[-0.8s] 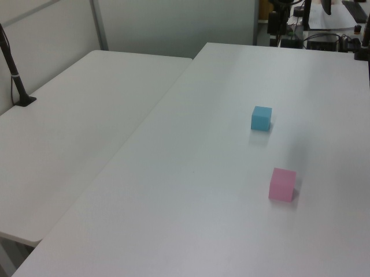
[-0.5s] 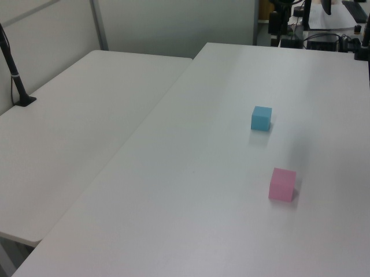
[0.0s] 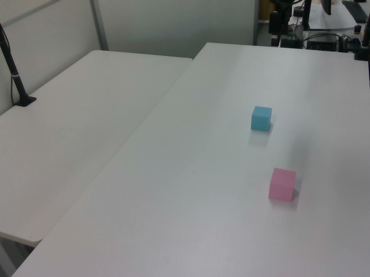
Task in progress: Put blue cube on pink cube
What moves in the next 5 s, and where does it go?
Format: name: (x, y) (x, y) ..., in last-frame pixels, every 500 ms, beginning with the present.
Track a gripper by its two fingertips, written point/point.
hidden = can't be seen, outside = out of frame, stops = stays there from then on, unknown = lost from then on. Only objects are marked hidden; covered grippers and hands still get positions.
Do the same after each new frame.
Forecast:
blue cube: (261, 118) (261, 118) (261, 118) (261, 118) (261, 118) (261, 118) (261, 118) (261, 118) (259, 112) (258, 82) (260, 46)
gripper: (283, 35)/(275, 46) (283, 35)/(275, 46) (284, 35)/(276, 45) (279, 46)/(270, 56) (276, 80)/(268, 92) (271, 104)/(265, 118) (270, 109)/(264, 122) (265, 112)/(260, 126) (264, 116)/(260, 125) (259, 77)/(255, 86) (265, 39)/(260, 47)

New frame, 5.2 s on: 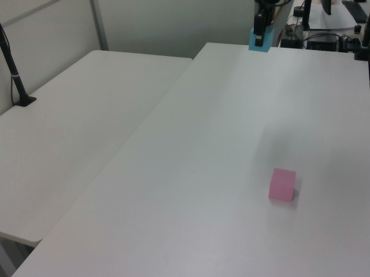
blue cube: (261, 38) (251, 57) (272, 88) (298, 113) (299, 156) (292, 161) (288, 164) (288, 167) stops
gripper: (264, 39)/(259, 47) (254, 57)/(249, 64) (268, 87)/(264, 98) (300, 107)/(299, 119) (299, 152)/(299, 165) (292, 157)/(290, 170) (289, 161)/(287, 174) (289, 158)/(286, 175) (289, 129)/(284, 149) (292, 68)/(286, 84) (291, 29)/(285, 41)

